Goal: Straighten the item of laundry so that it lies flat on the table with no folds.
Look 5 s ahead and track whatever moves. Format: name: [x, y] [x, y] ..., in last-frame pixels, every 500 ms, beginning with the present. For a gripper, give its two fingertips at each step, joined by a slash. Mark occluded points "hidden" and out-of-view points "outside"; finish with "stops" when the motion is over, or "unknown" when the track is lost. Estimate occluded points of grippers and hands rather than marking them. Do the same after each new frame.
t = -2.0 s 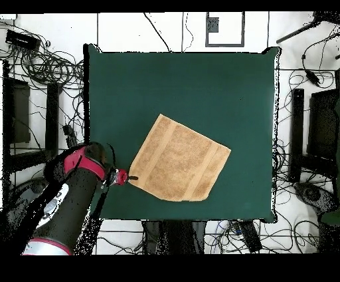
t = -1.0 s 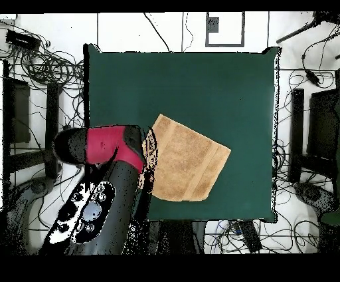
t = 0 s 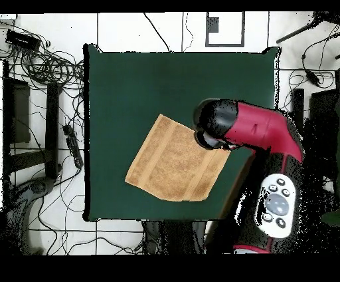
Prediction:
gripper: [222, 135]/[231, 143] [220, 135]/[229, 144] [208, 129]/[217, 136] [213, 112]/[220, 121] [240, 90]/[244, 101] [228, 80]/[231, 90] [197, 78]/[202, 88] [174, 85]/[180, 94] [168, 95]/[174, 103] [164, 103]/[170, 110] [157, 114]/[163, 120]

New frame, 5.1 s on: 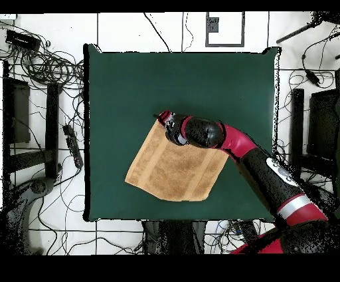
tan towel: [177, 161] [177, 161] [177, 161] [177, 159] [177, 158] [177, 156] [177, 150] [176, 143] [176, 139] stops
gripper: [156, 115]/[162, 122] [155, 118]/[161, 124] [154, 117]/[161, 123] [155, 116]/[162, 122] [156, 113]/[163, 118] [157, 111]/[163, 117] [157, 103]/[163, 109] [158, 93]/[163, 98] [159, 89]/[165, 94] [179, 80]/[184, 86] [200, 79]/[206, 86]

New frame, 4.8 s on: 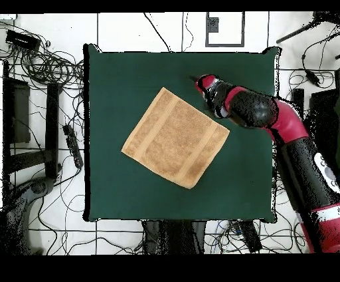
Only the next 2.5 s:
gripper: [195, 76]/[201, 83] [202, 83]/[210, 90] [196, 96]/[205, 102] [202, 111]/[211, 118] [209, 114]/[219, 122] [195, 113]/[203, 121]

